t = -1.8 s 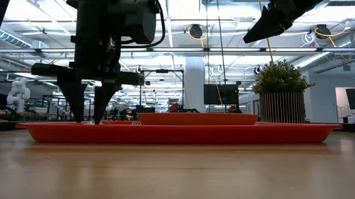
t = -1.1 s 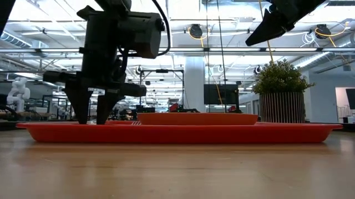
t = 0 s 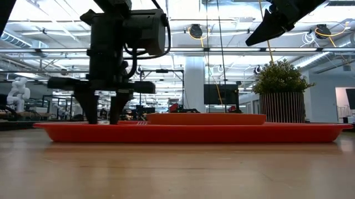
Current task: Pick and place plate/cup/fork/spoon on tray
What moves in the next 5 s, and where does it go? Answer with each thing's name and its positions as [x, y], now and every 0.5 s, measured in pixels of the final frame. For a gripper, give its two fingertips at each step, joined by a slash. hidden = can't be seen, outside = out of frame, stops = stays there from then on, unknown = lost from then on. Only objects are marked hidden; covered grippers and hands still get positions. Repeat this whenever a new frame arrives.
red tray: [192, 133] [182, 132] [177, 132] [177, 132] [177, 132] [176, 132] [174, 132] [172, 133] [168, 133] stops
orange plate: [206, 120] [199, 120] [196, 120] [195, 120] [195, 120] [195, 120] [194, 120] stops
spoon with wooden handle: [94, 126] [96, 126] [96, 126] [92, 119] [94, 114] [99, 122] [97, 126] [92, 127] [88, 126] stops
metal fork: [135, 127] [130, 127] [128, 127] [128, 127] [128, 127] [127, 127] [125, 127] [123, 127] [120, 127] stops
robot's left gripper: [95, 131]/[110, 132] [95, 134]/[100, 135] [91, 130]/[96, 130] [92, 118]/[97, 118] [95, 115]/[99, 116] [98, 121]/[101, 122] [93, 129]/[98, 130] [86, 128]/[99, 131] [79, 123]/[92, 127] [91, 111]/[105, 113] [101, 113]/[116, 114]
robot's right gripper: [246, 42]/[247, 43] [247, 43]/[248, 44] [247, 44]/[248, 44] [248, 44]/[248, 45] [248, 44]/[248, 45] [248, 45]/[249, 46] [249, 46]/[250, 46] stops

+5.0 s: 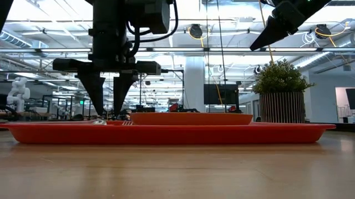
metal fork: [118, 127] [119, 127] [120, 127] [120, 127] [120, 127] [120, 127] [118, 127] [117, 127] [113, 127] [110, 127] [109, 127]
robot's left gripper: [101, 113]/[116, 114] [107, 125]/[121, 126] [108, 128]/[122, 130] [112, 126]/[126, 128] [110, 128]/[124, 130] [111, 130]/[119, 131] [114, 130]/[117, 130] [114, 130]/[116, 130] [108, 129]/[110, 129] [105, 129]/[111, 130] [100, 127]/[110, 129]

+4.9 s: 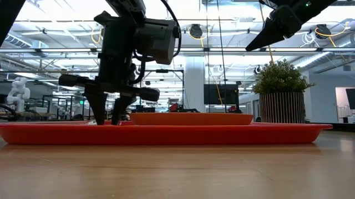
robot's left gripper: [101, 128]/[111, 129] [99, 125]/[109, 128] [105, 109]/[116, 110] [130, 59]/[138, 57] [135, 28]/[142, 29] [121, 15]/[127, 17] [137, 18]/[139, 18] [190, 6]/[190, 5] [151, 2]/[151, 1] [136, 19]/[136, 18] [126, 19]/[126, 18]
robot's right gripper: [246, 48]/[246, 48] [246, 48]/[246, 48] [246, 49]/[246, 48] [249, 55]/[249, 55] [235, 36]/[236, 37] [223, 44]/[225, 45] [221, 42]/[223, 43] [240, 40]/[241, 40] [238, 48]/[239, 49] [208, 66]/[210, 67] [196, 86]/[198, 87]

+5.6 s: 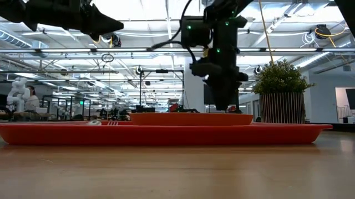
orange plate: [191, 120] [191, 120] [191, 120] [181, 120] [176, 120] stops
robot's left gripper: [124, 25]/[124, 25] [124, 26]/[124, 25] [124, 26]/[124, 25] [124, 26]/[124, 26] [124, 26]/[124, 26] [124, 26]/[124, 26] [124, 26]/[124, 25] [124, 21]/[124, 20] [118, 10]/[118, 9] [112, 6]/[112, 5] [112, 5]/[112, 4]
robot's right gripper: [220, 111]/[224, 111] [228, 111]/[233, 110] [237, 119]/[242, 118] [227, 122]/[232, 122] [232, 122]/[237, 123] [227, 109]/[233, 111] [173, 33]/[174, 41] [152, 39]/[152, 39] [123, 56]/[123, 56] [102, 75]/[102, 75] [96, 102]/[96, 102]

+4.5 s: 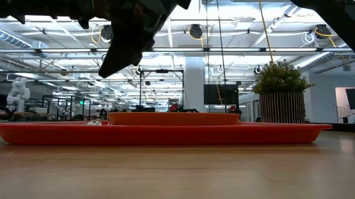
robot's left gripper: [112, 6]/[112, 5] [112, 5]/[112, 4] [112, 6]/[112, 5] [112, 11]/[112, 10] [112, 16]/[112, 15] [112, 11]/[112, 10] stops
robot's right gripper: [102, 75]/[102, 75] [96, 102]/[96, 102] [86, 103]/[86, 103] [78, 104]/[78, 104] [73, 116]/[73, 116] [82, 123]/[82, 123] [77, 122]/[77, 122] [77, 121]/[77, 121] [71, 115]/[71, 115] [76, 127]/[76, 127] [79, 139]/[79, 139]

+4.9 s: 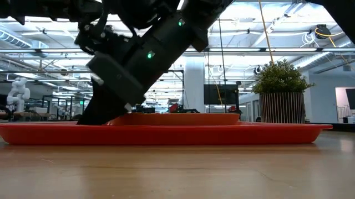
robot's left gripper: [112, 10]/[112, 9] [112, 9]/[112, 8] [112, 9]/[112, 8] [112, 9]/[112, 8] [112, 16]/[112, 15] [109, 14]/[109, 13] [110, 27]/[110, 27] [110, 25]/[110, 24] [110, 20]/[110, 19] stops
robot's right gripper: [78, 134]/[78, 134] [75, 133]/[75, 133] [71, 124]/[71, 124] [64, 103]/[64, 103] [71, 74]/[71, 74] [75, 66]/[75, 66] [146, 43]/[146, 43] outside [352, 21]/[352, 21] outside outside

